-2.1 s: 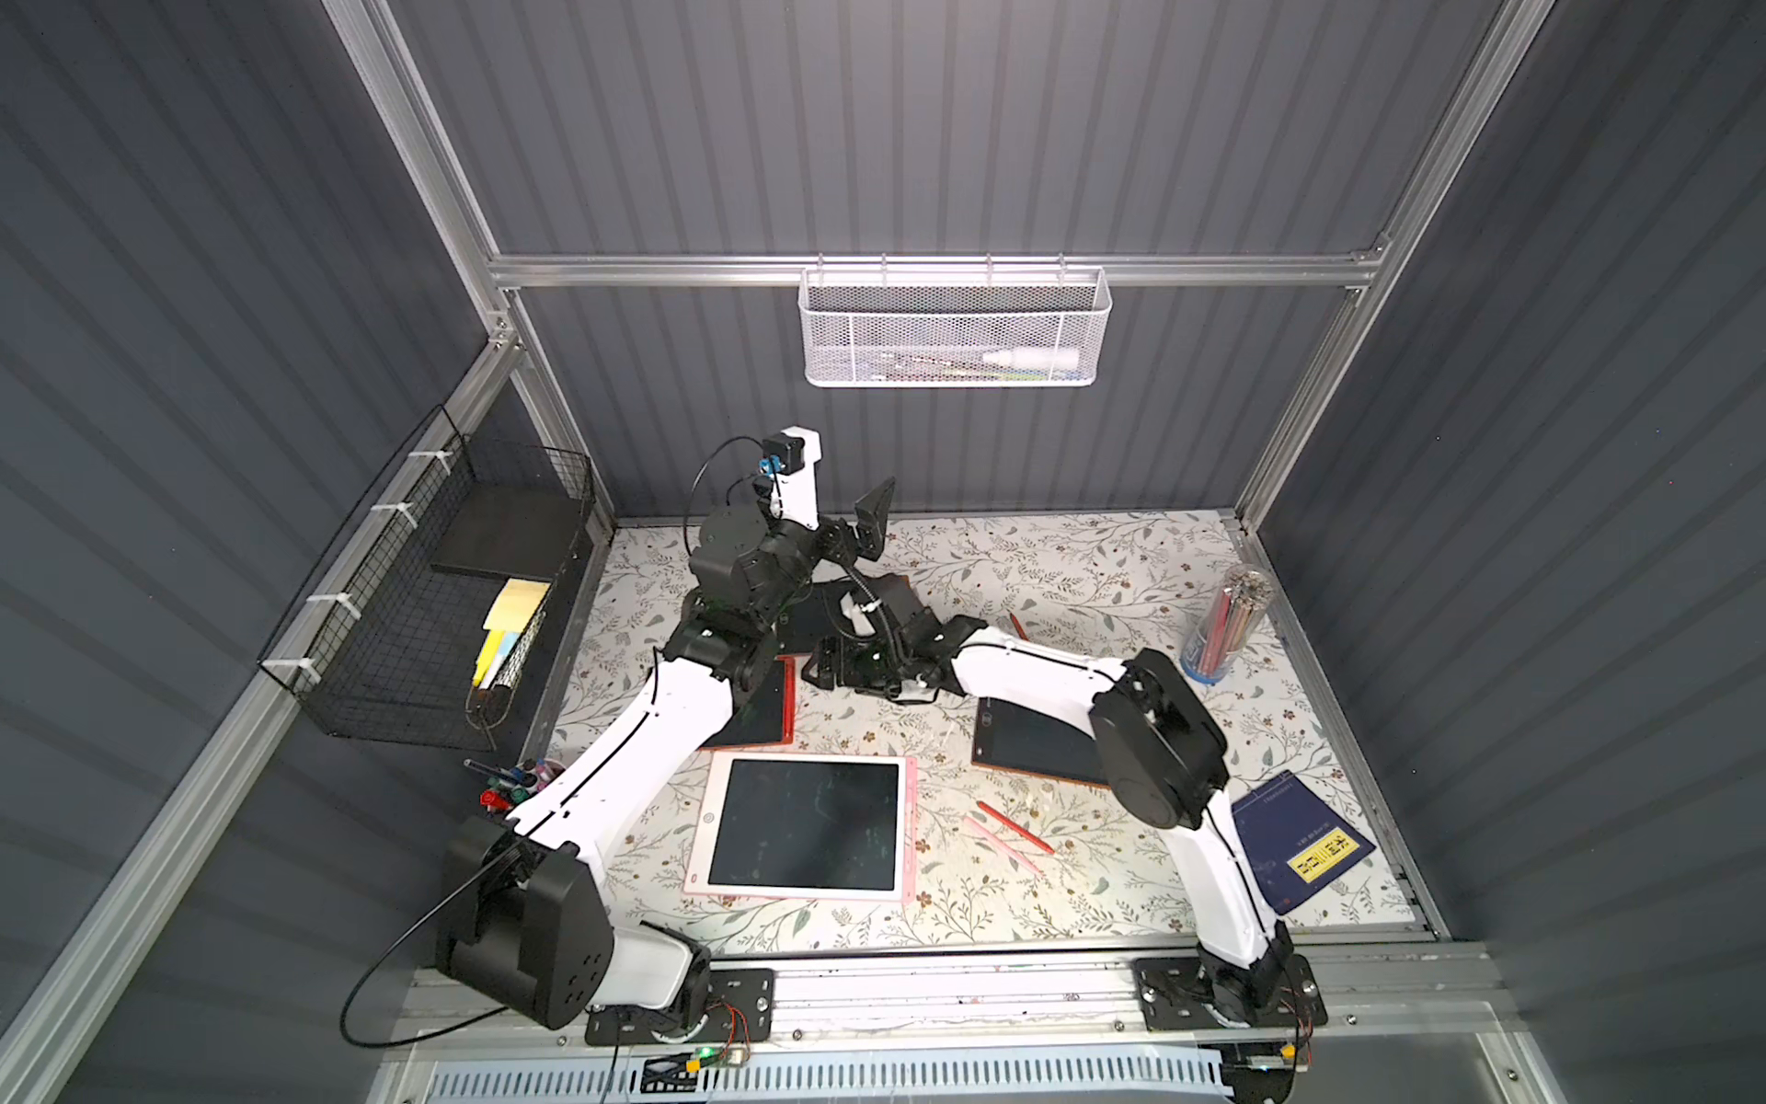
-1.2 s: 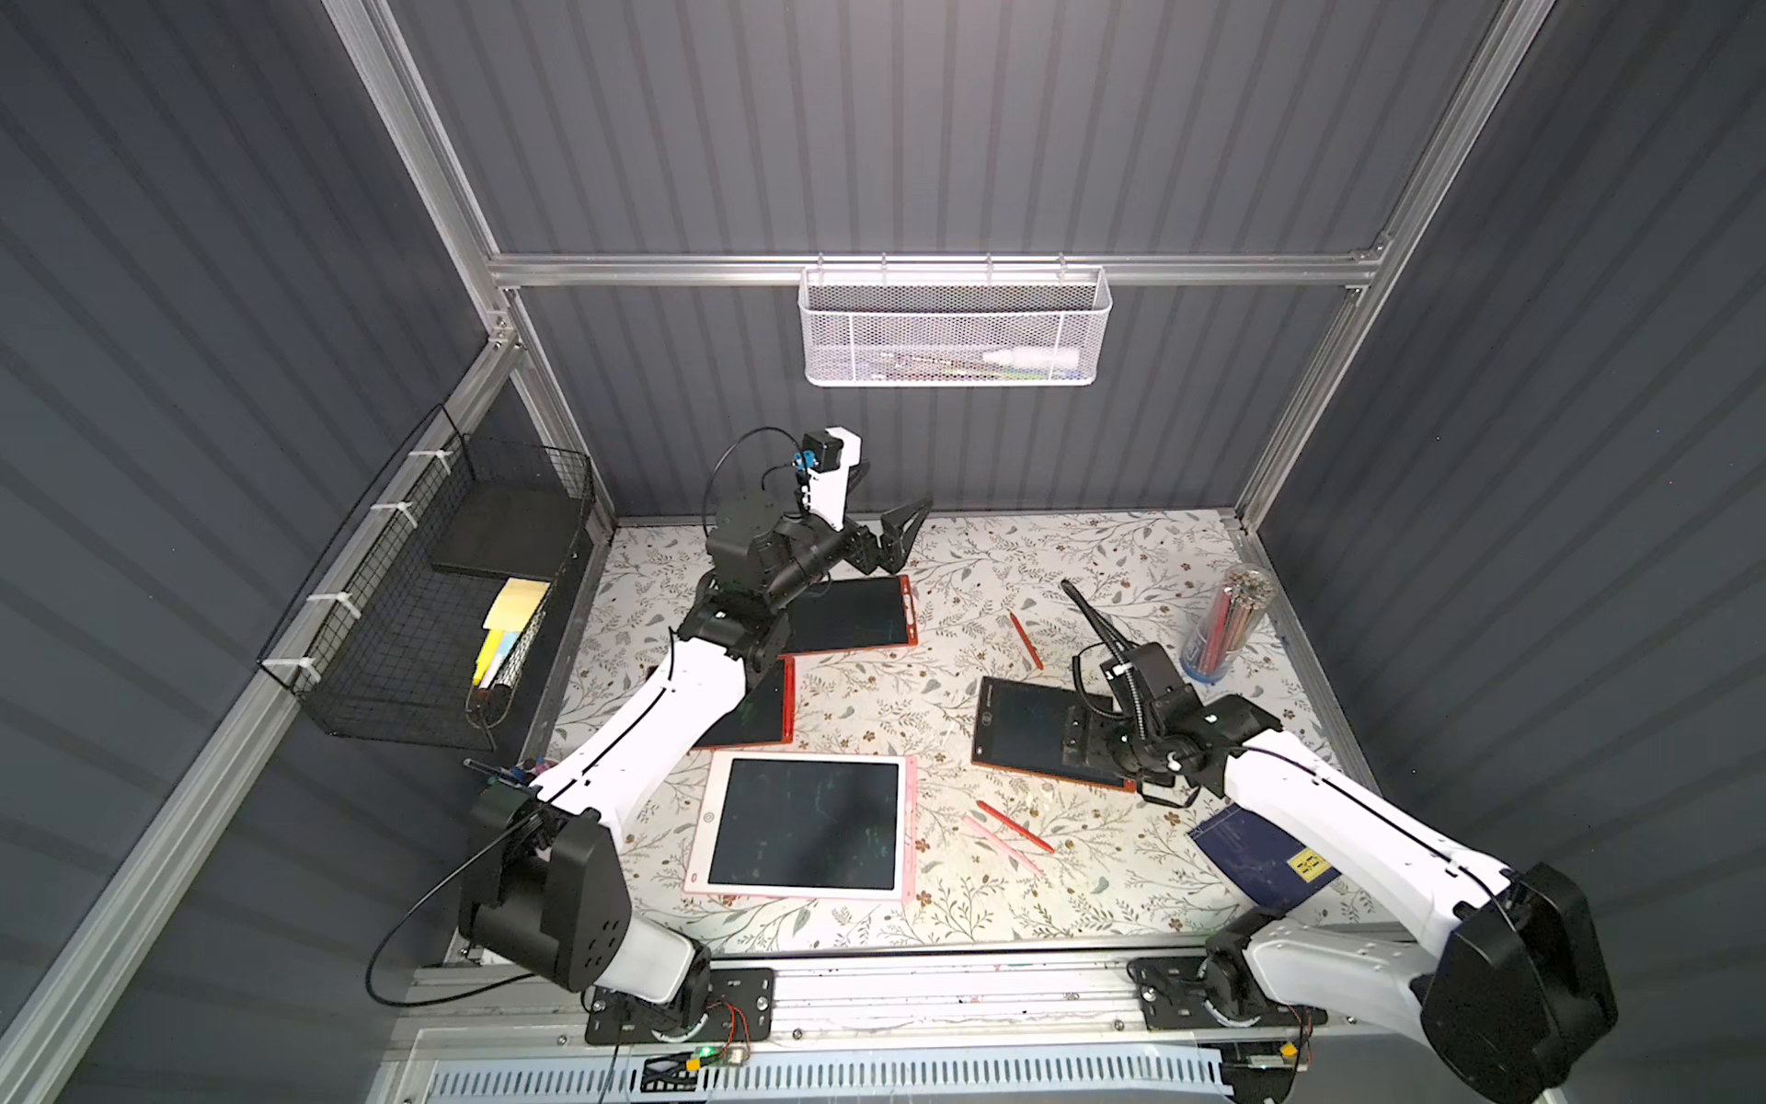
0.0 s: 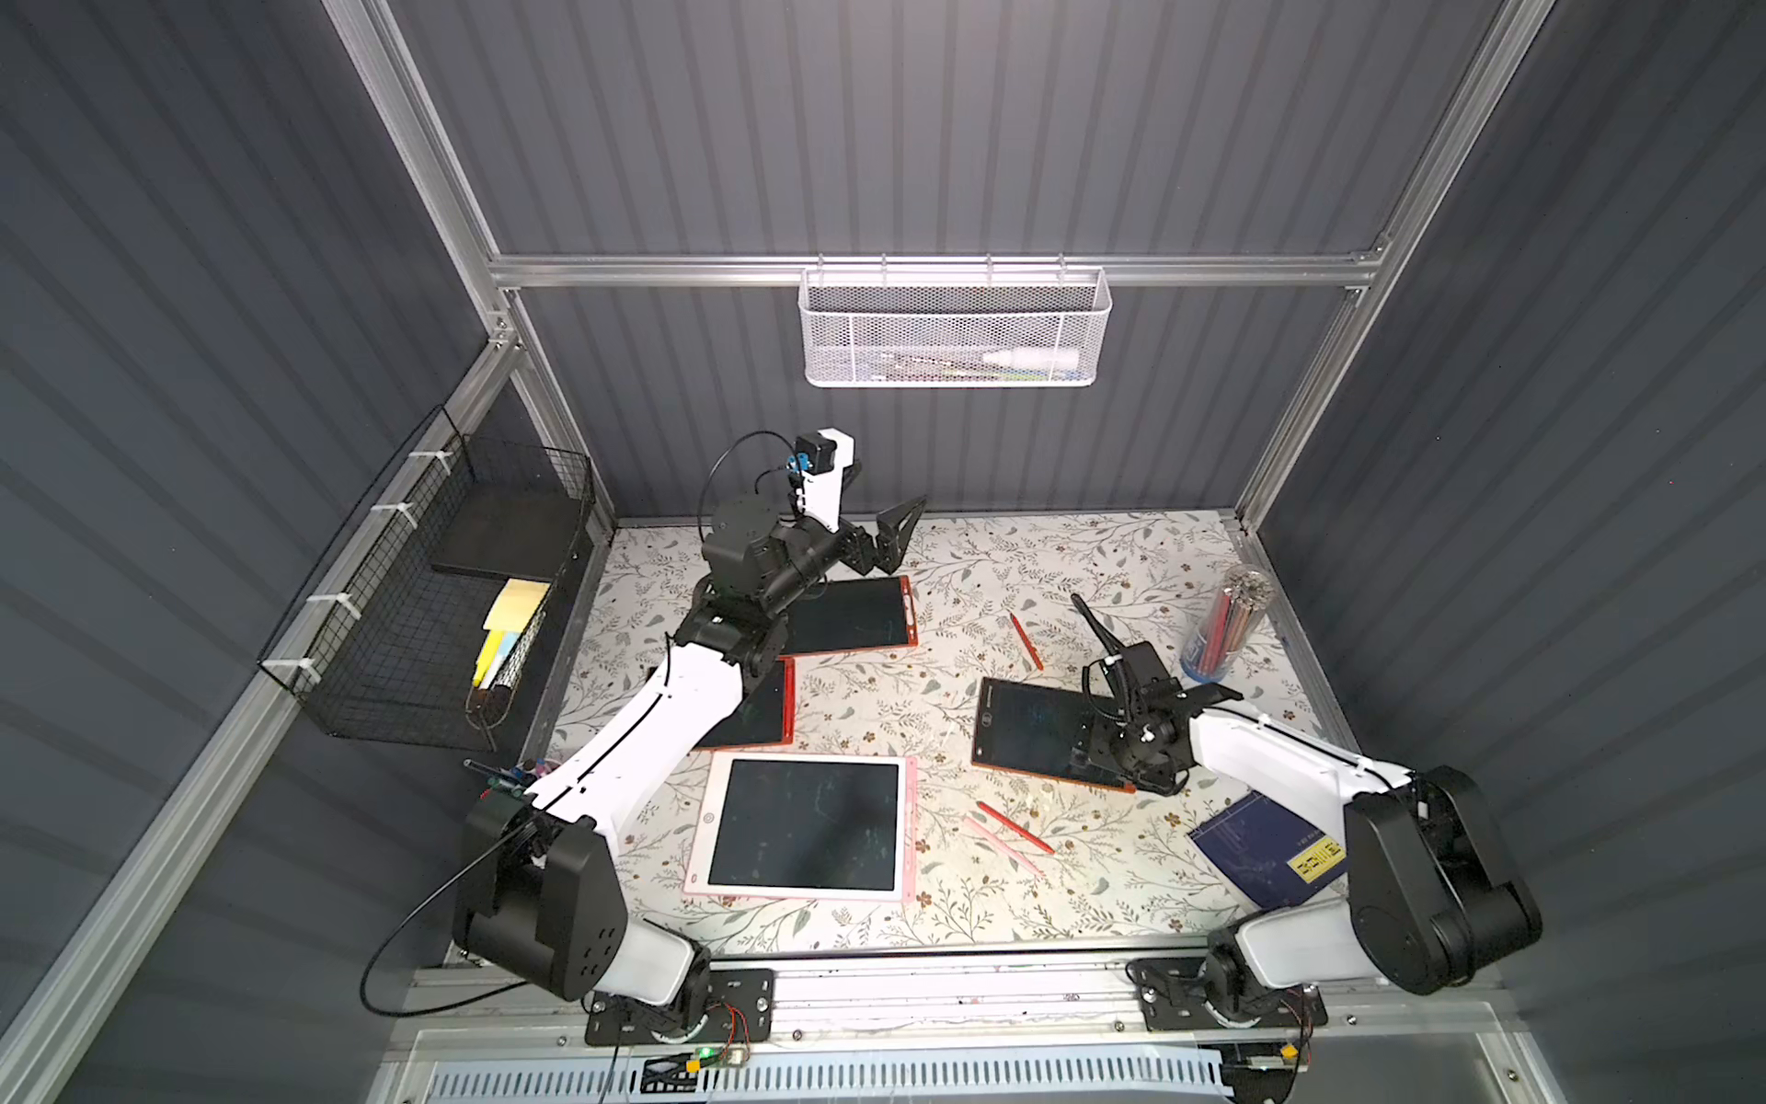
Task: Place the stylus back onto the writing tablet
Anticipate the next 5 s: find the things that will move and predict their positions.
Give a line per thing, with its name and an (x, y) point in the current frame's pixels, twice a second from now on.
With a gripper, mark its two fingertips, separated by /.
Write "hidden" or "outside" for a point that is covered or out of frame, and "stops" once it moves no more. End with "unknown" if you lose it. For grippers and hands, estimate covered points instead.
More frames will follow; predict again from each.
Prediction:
red-framed writing tablet: (847, 615) (847, 615) (847, 615) (847, 615) (847, 615) (847, 615) (847, 615) (847, 615) (874, 615) (891, 615) (891, 615)
robot's left gripper: (861, 463)/(922, 497) (860, 463)/(921, 497) (859, 463)/(920, 496) (859, 464)/(920, 497) (856, 486)/(917, 497) (800, 539)/(856, 530) (769, 591)/(822, 578) (774, 606)/(826, 594) (809, 610)/(863, 602) (809, 515)/(864, 504) (835, 539)/(887, 529)
robot's right gripper: (1079, 753)/(1134, 772) (1068, 743)/(1120, 760) (1074, 745)/(1130, 762) (1089, 745)/(1153, 767) (1063, 713)/(1124, 731) (1051, 725)/(1112, 736) stops

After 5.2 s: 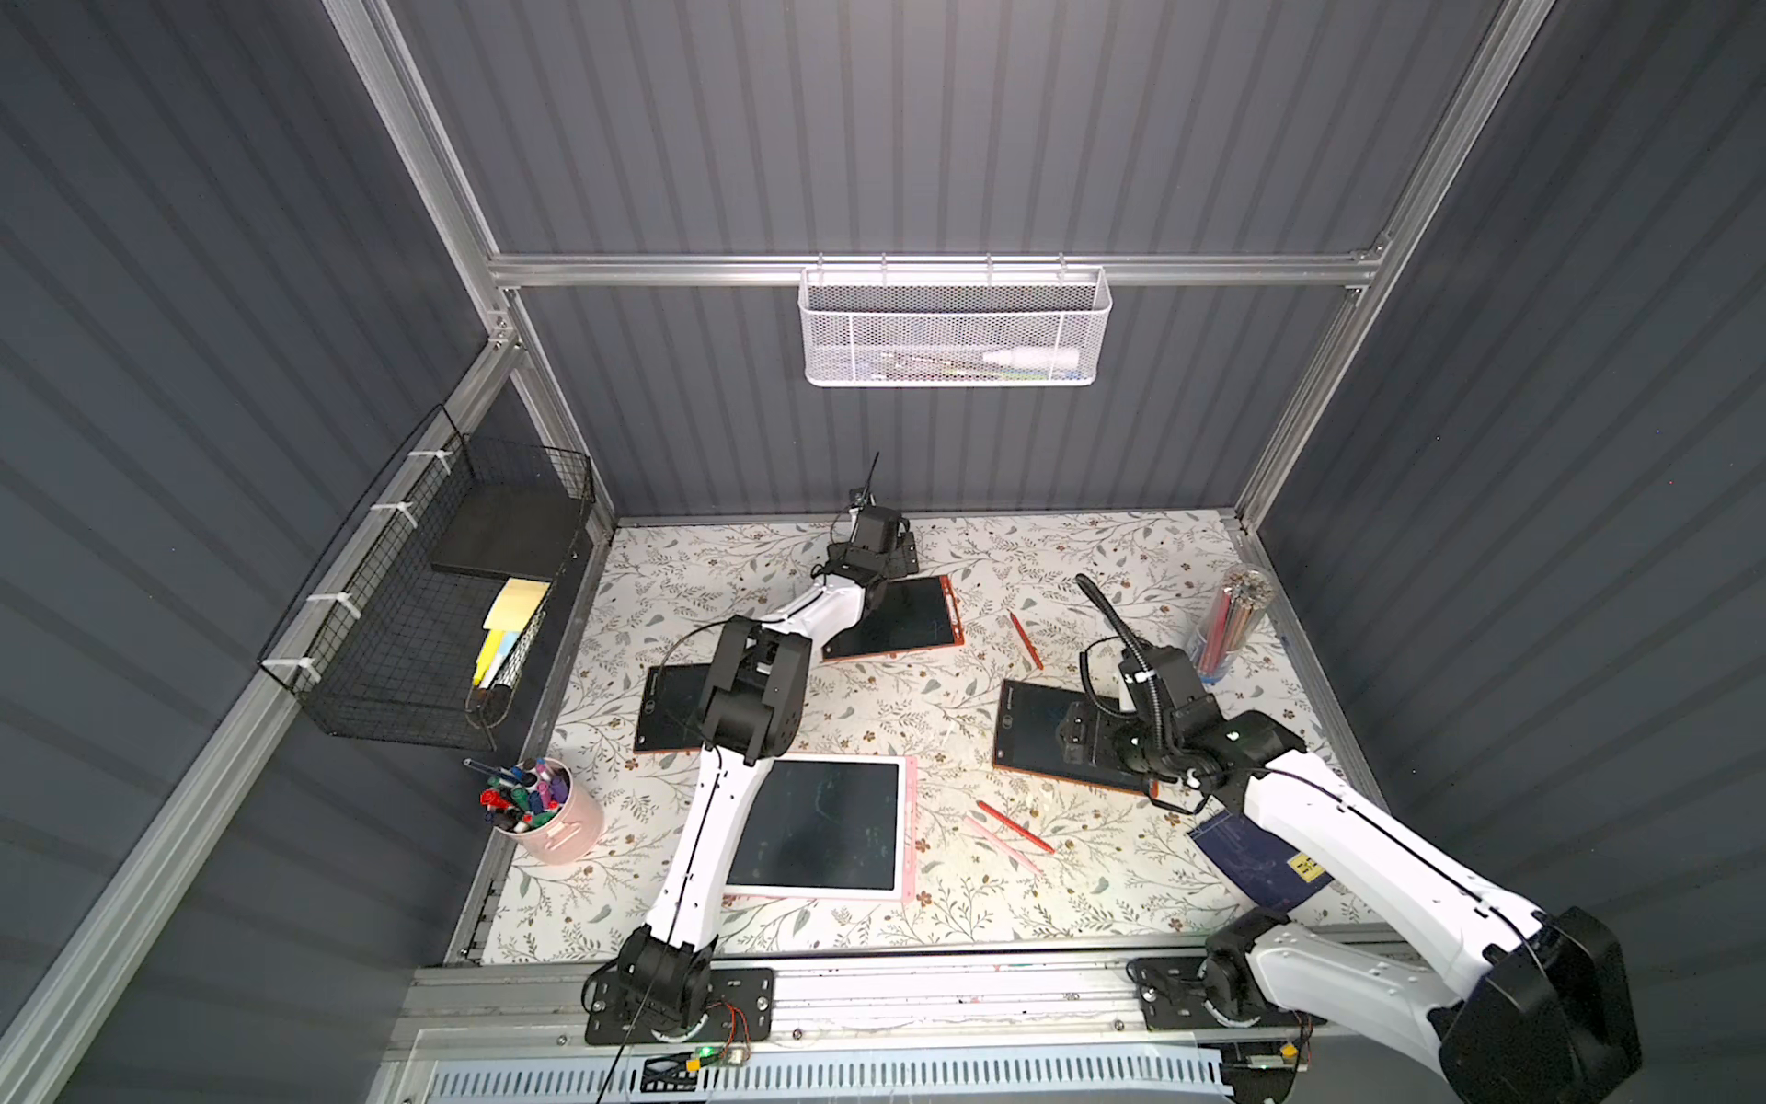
red-framed writing tablet: (891, 615) (891, 615) (891, 615) (887, 634) (882, 662) (880, 680) stops
robot's left gripper: (847, 549)/(899, 541) (849, 557)/(900, 551) (847, 567)/(899, 564) (844, 586)/(898, 586) (845, 612)/(901, 615) (841, 630)/(897, 630) (839, 629)/(896, 628) (869, 567)/(929, 578) (883, 592)/(937, 618) stops
robot's right gripper: (1060, 733)/(1122, 745) (1061, 732)/(1122, 745) (1062, 732)/(1123, 744) (1060, 733)/(1120, 746) (1056, 701)/(1094, 708) (1035, 662)/(1061, 666) (1028, 643)/(1051, 646) (1022, 634)/(1041, 636) (1017, 633)/(1031, 634) stops

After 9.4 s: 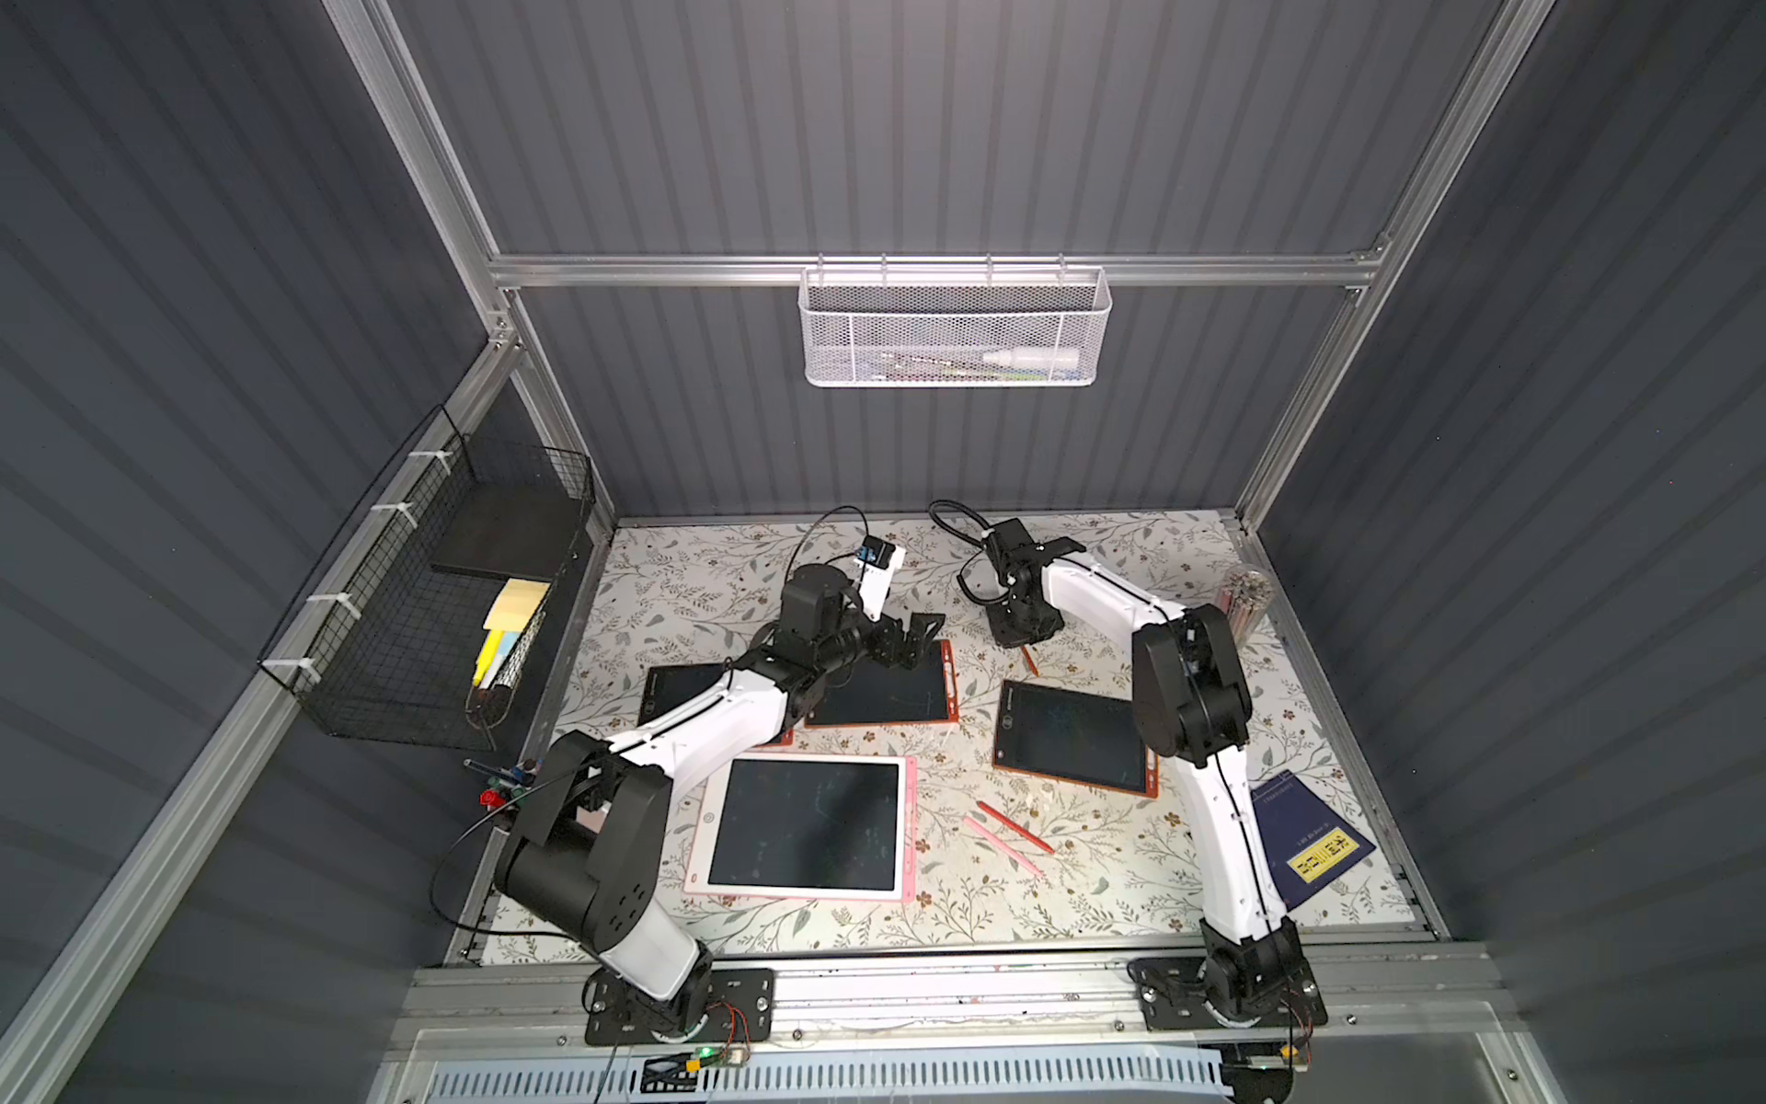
red stylus: (1027, 649) (1027, 649) (1027, 649) (1027, 649) (1027, 649) (1024, 650) (1011, 652) (987, 654) (963, 667) stops
robot's left gripper: (892, 590)/(943, 617) (892, 590)/(943, 617) (894, 591)/(944, 619) (894, 591)/(944, 618) (894, 591)/(944, 618) (893, 591)/(944, 618) (893, 591)/(944, 618) (890, 588)/(942, 617) (880, 595)/(934, 623) (865, 652)/(919, 672) (858, 676)/(912, 696)
robot's right gripper: (1013, 640)/(1022, 638) (1016, 642)/(1025, 640) (1017, 641)/(1022, 640) (1017, 641)/(1022, 640) (1016, 641)/(1023, 640) (1015, 643)/(1022, 642) (1008, 639)/(1014, 638) (982, 641)/(988, 641) (956, 656)/(962, 656) (949, 656)/(956, 656) (946, 670)/(953, 670)

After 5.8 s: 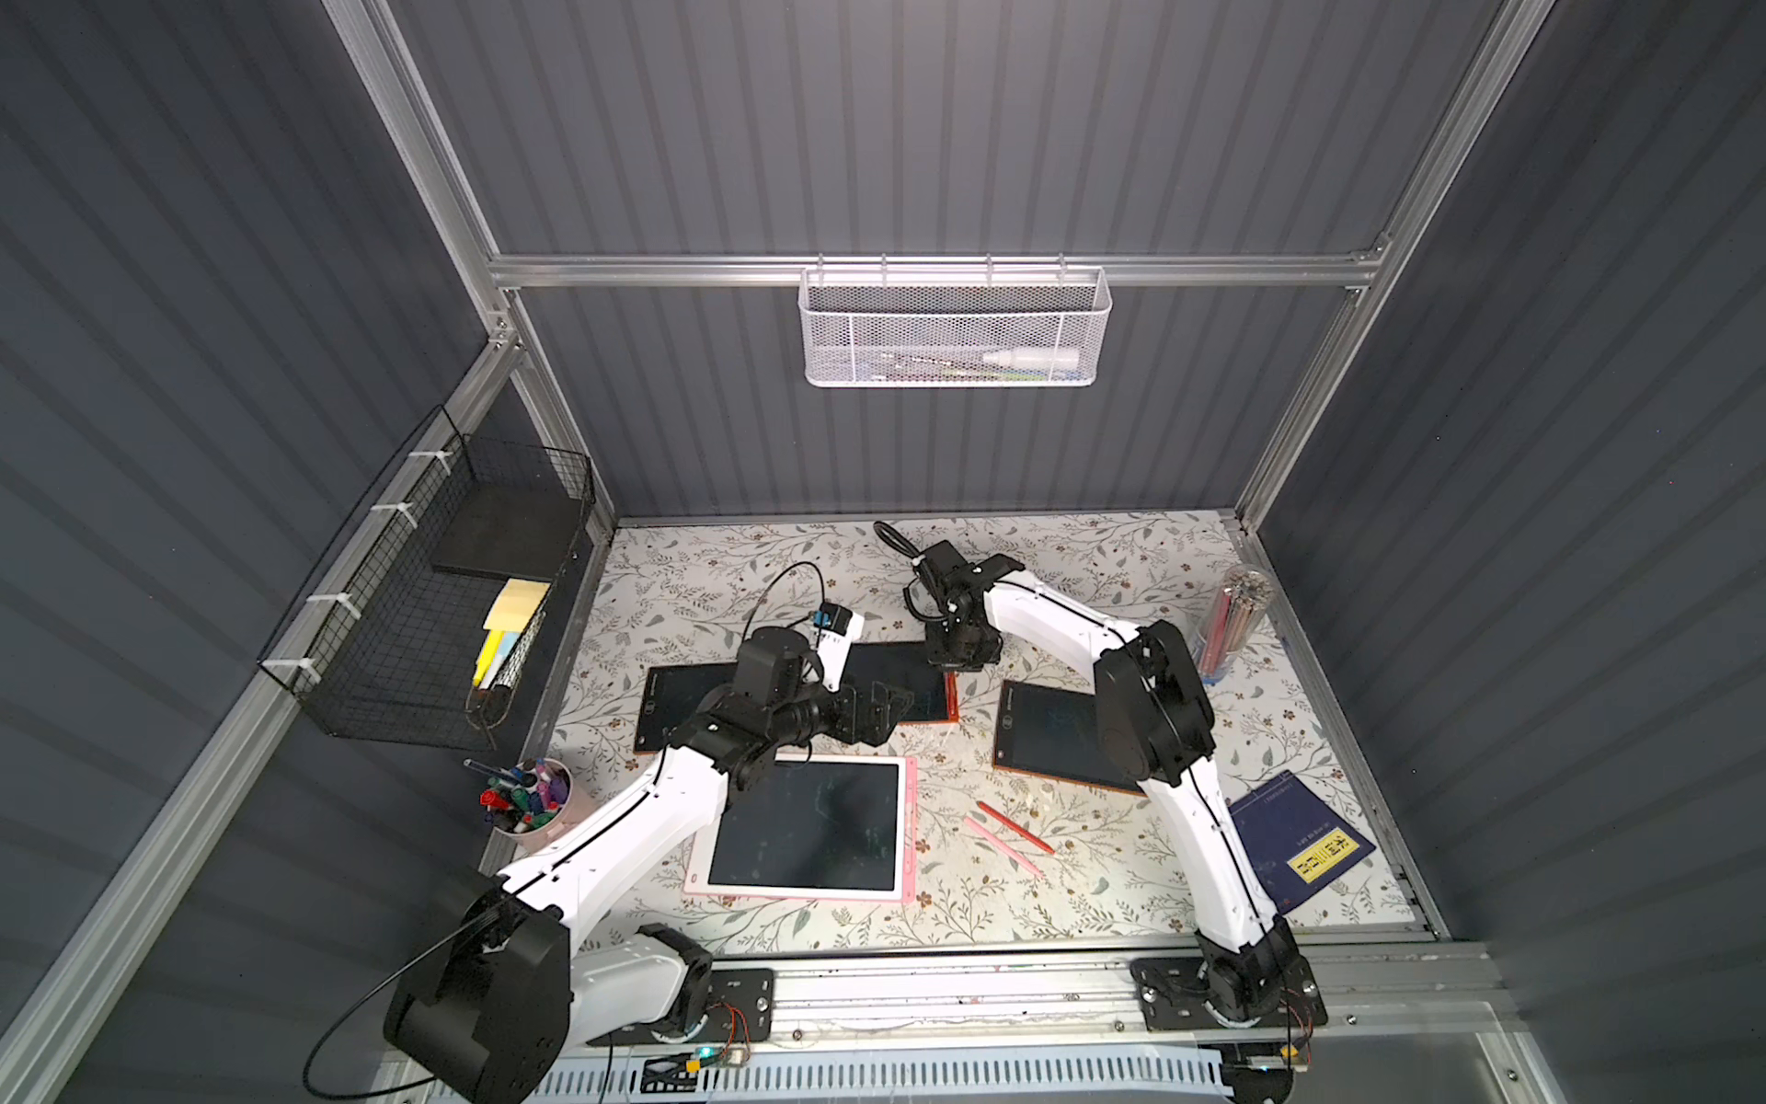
robot's left gripper: (858, 677)/(912, 696) (857, 675)/(911, 695) (860, 635)/(914, 659) (842, 613)/(900, 625) (839, 625)/(897, 631) (843, 627)/(900, 632) (837, 642)/(893, 646) (838, 668)/(892, 666) (837, 674)/(892, 672) (834, 681)/(889, 677) (834, 693)/(889, 689)

